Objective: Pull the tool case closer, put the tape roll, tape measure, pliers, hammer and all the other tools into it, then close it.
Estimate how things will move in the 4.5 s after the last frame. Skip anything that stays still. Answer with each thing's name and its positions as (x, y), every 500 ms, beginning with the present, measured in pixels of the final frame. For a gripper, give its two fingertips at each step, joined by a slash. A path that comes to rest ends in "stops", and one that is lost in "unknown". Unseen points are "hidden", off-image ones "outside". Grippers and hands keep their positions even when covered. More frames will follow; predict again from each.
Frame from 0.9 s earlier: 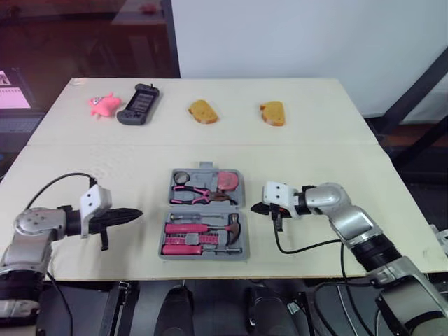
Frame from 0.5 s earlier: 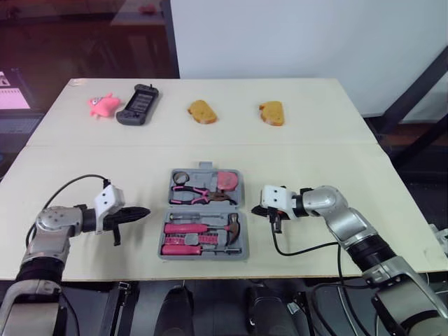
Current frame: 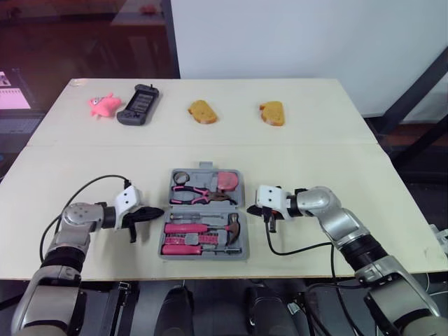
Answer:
grey tool case: (204, 214) (207, 218) (209, 223) (209, 228) (209, 228) (209, 228) (209, 228) (208, 229) (206, 230) (204, 232)
left gripper: (165, 211)/(163, 213) (171, 212)/(170, 214) (175, 216)/(173, 218) (175, 220)/(173, 223) (170, 229)/(168, 231) (185, 248)/(183, 250) (201, 254)/(198, 257) (193, 249)/(191, 251) (168, 240)/(166, 242) (143, 231)/(141, 233)
right gripper: (246, 209)/(247, 211) (241, 211)/(242, 213) (239, 215)/(240, 216) (239, 219)/(240, 221) (257, 204)/(253, 216) (255, 191)/(253, 201) (235, 188)/(239, 194) (225, 186)/(230, 193) stops

